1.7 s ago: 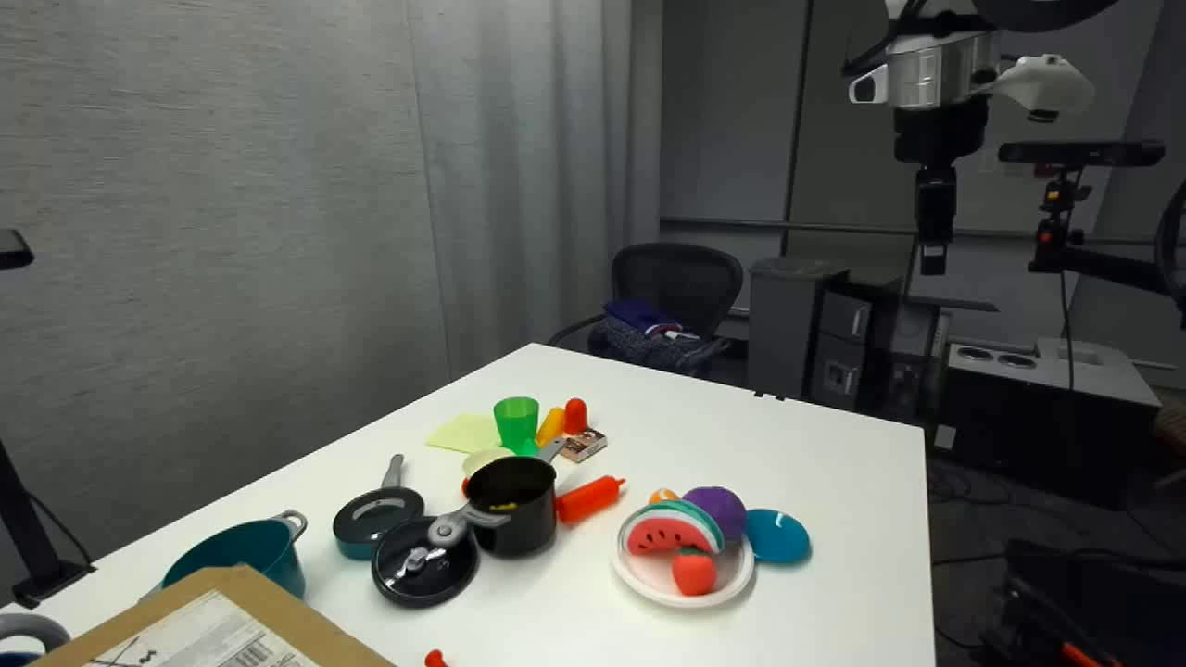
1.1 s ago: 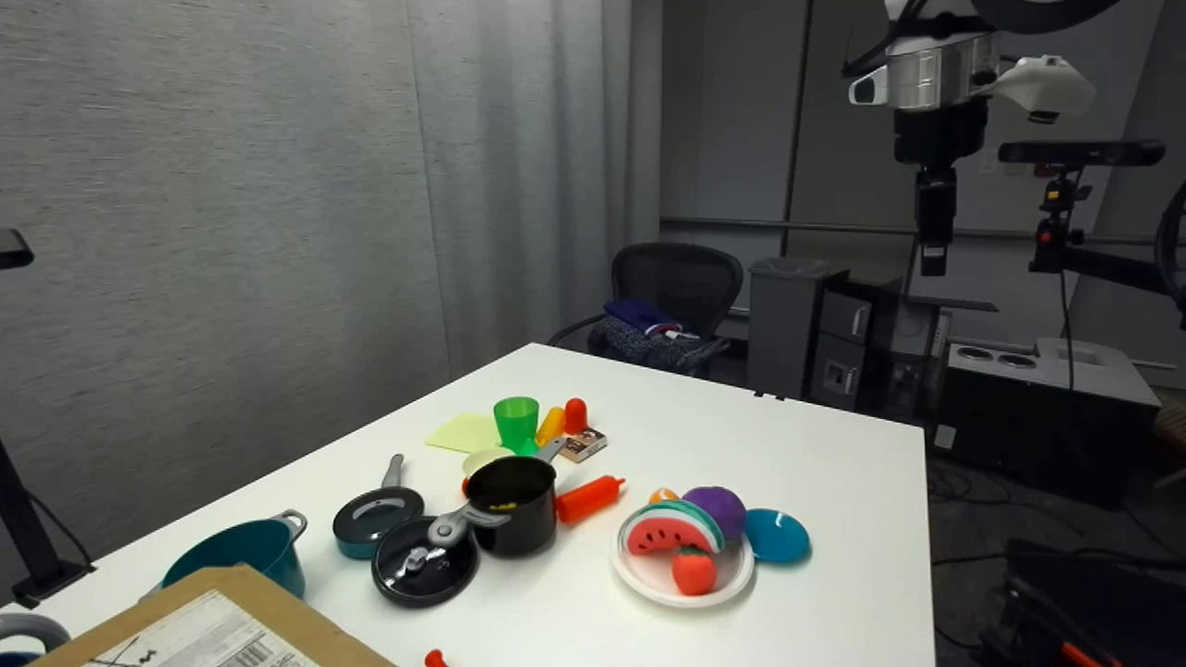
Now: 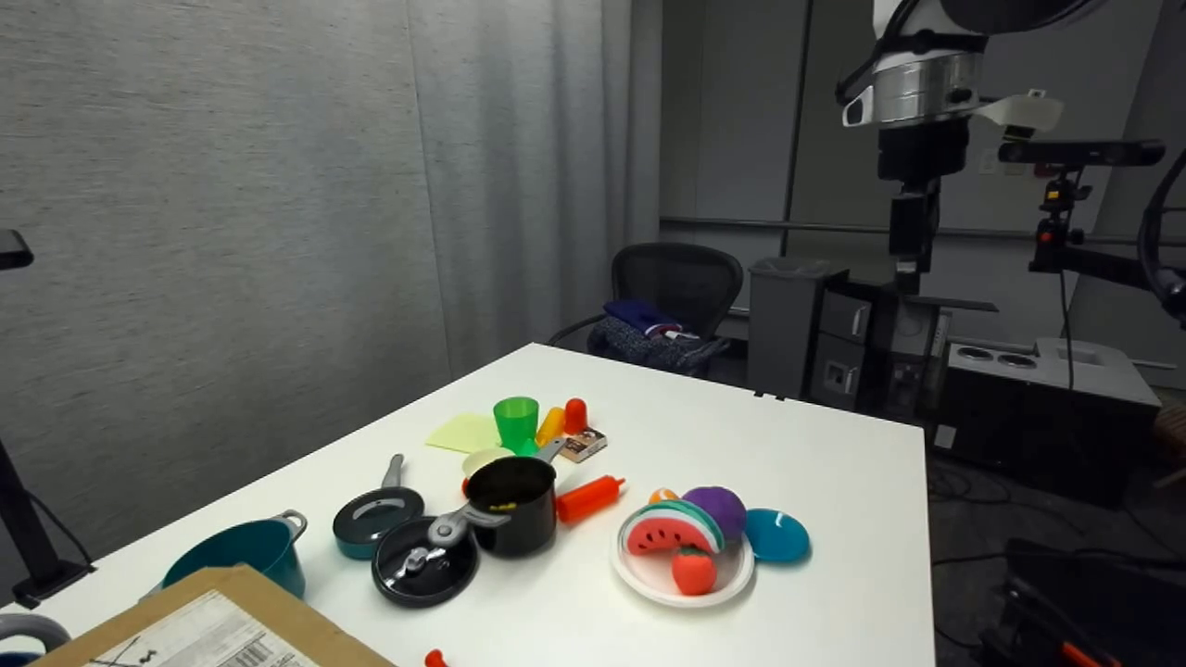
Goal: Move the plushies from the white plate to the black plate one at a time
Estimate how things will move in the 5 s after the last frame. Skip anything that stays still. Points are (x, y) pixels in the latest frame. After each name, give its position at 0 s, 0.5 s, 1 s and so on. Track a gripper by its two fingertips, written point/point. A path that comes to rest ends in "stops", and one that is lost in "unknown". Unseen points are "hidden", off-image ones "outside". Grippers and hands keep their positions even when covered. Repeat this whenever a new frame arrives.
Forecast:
watermelon slice plushie: (673, 530) (673, 530) (673, 530) (673, 530) (673, 530) (673, 530) (674, 530) (692, 529) (737, 537) (768, 591) (790, 639)
red strawberry plushie: (693, 571) (693, 571) (693, 571) (693, 571) (693, 571) (693, 570) (695, 568) (709, 570) (733, 578) (695, 569) (667, 567)
orange fruit plushie: (665, 508) (665, 508) (665, 508) (665, 508) (665, 508) (665, 508) (665, 508) (659, 514) (647, 527) stops
gripper: (921, 269)/(909, 291) (864, 311)/(848, 333) (862, 321)/(846, 342) (820, 415)/(794, 435) (756, 467)/(729, 494) (705, 502)/(677, 535) (691, 498)/(671, 528) (704, 515)/(699, 524) (749, 515)/(749, 518) (785, 567)/(788, 571) (793, 620)/(799, 625)

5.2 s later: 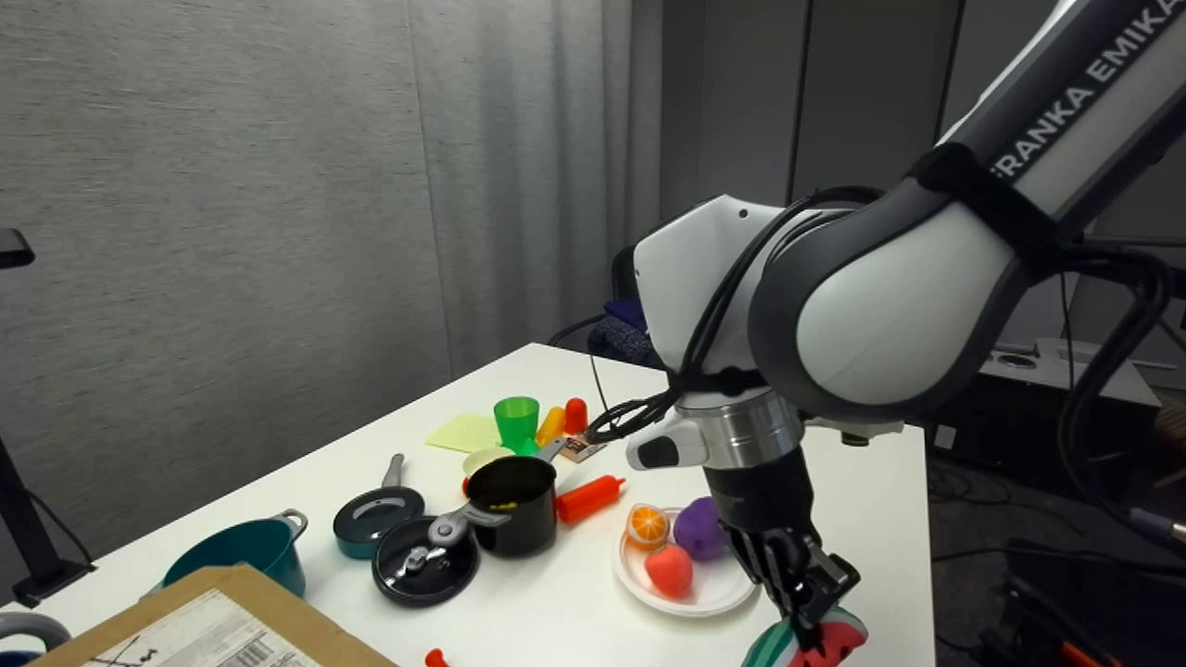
watermelon slice plushie: (802, 652) (783, 664) (760, 665) hidden (708, 665) hidden hidden hidden hidden hidden hidden
gripper: (801, 633)/(808, 637) (783, 645)/(789, 651) (760, 653)/(766, 659) outside (730, 665)/outside outside (705, 603)/(729, 663) (716, 496)/(720, 547) (728, 497)/(730, 548) (732, 483)/(726, 533) (745, 518)/(741, 548)

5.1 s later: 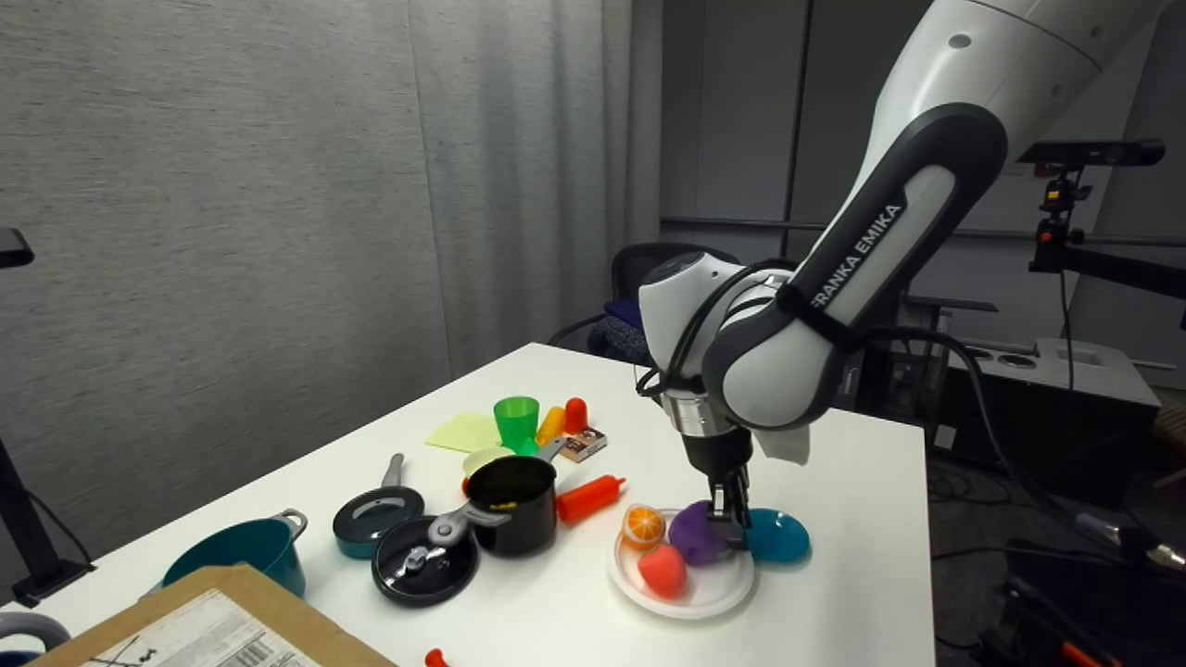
purple round plushie: (700, 534) (698, 531) (697, 530) (697, 530) (695, 528) (690, 525) (689, 521) (689, 518) (689, 517) (688, 517) (678, 516)
gripper: (744, 526)/(741, 548) (740, 532)/(739, 536) (740, 492)/(734, 524) (745, 500)/(732, 544) (729, 516)/(723, 535) (719, 496)/(704, 535) (709, 493)/(688, 537) (715, 482)/(693, 525) (714, 483)/(693, 526) (708, 493)/(693, 522) (695, 507)/(689, 519)

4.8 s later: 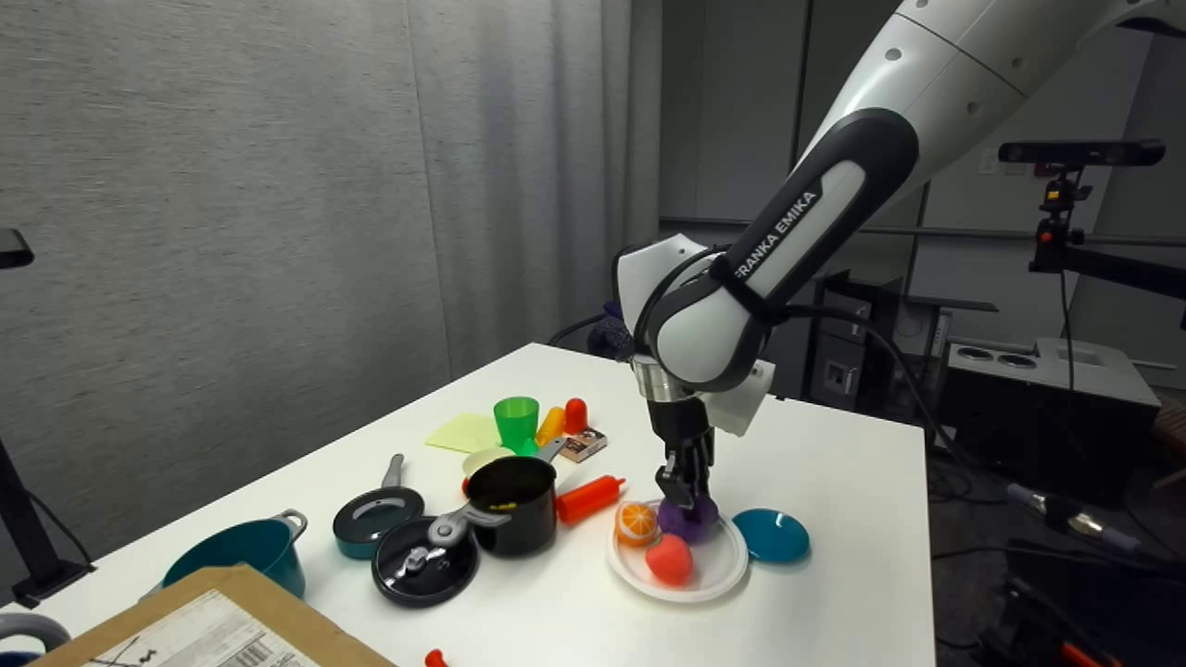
purple round plushie: (688, 517) (664, 516) (653, 523) (656, 534) (632, 619) hidden hidden hidden hidden hidden hidden
gripper: (703, 503)/(695, 519) (672, 500)/(670, 509) (666, 513)/(668, 523) (669, 515)/(671, 525) (634, 617)/(638, 631) outside outside outside (678, 602)/(726, 660) (679, 500)/(687, 552) (711, 488)/(694, 542)

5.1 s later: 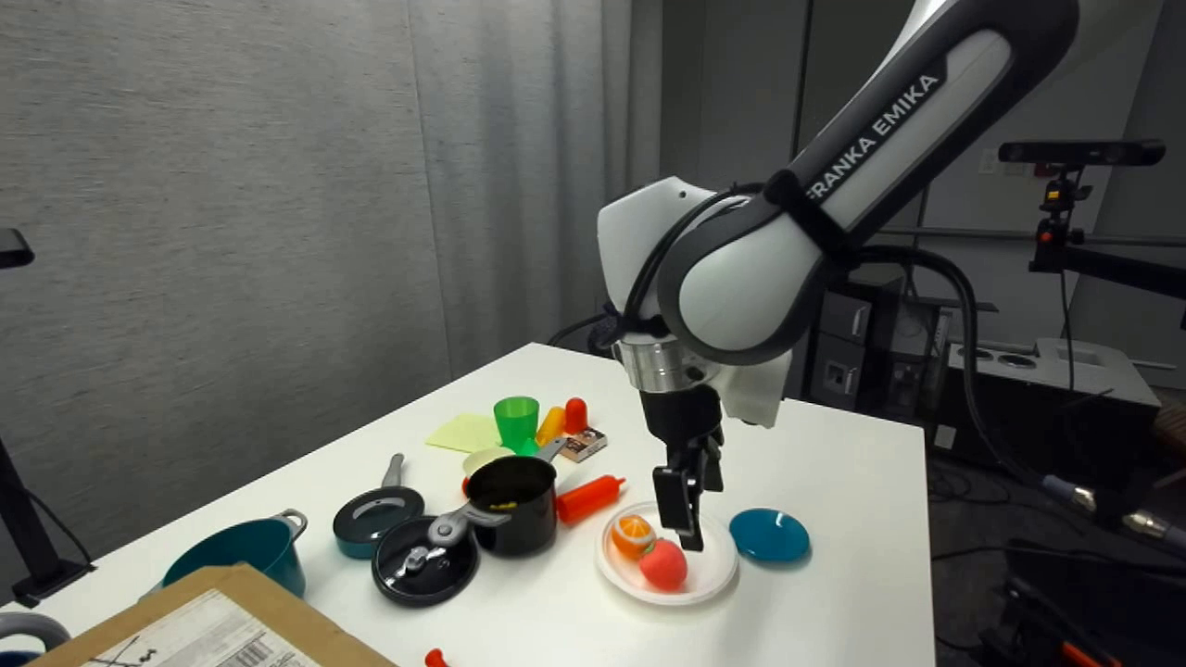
red strawberry plushie: (663, 565) (663, 565) (663, 565) (663, 565) (663, 565) (670, 556) (624, 553) (595, 585) (619, 662) (683, 664) hidden
gripper: (713, 490)/(695, 545) (713, 496)/(693, 552) (704, 530)/(680, 586) (684, 534)/(658, 587) (689, 531)/(665, 577) (682, 547)/(673, 564) (646, 554)/(644, 563) (585, 571)/(586, 581) outside outside outside

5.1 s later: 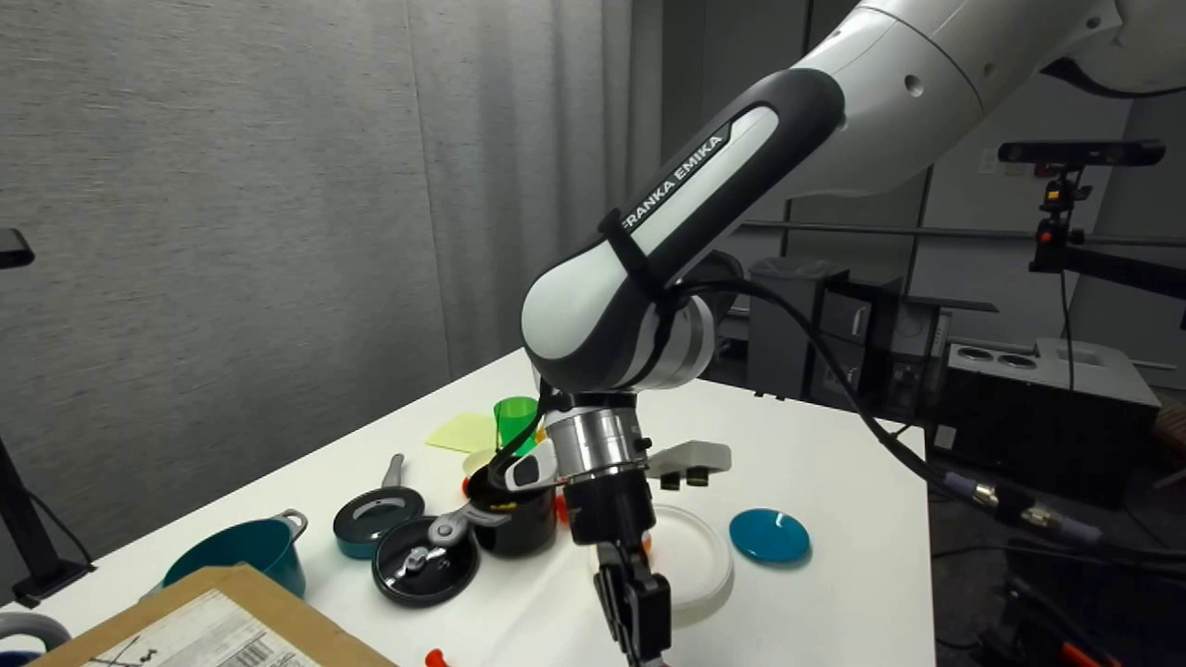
gripper: outside outside outside outside (678, 580)/(717, 609) (651, 504)/(654, 537) (644, 480)/(629, 527) (664, 502)/(641, 558) (662, 509)/(637, 563) (659, 510)/(635, 557) (644, 515)/(635, 532)

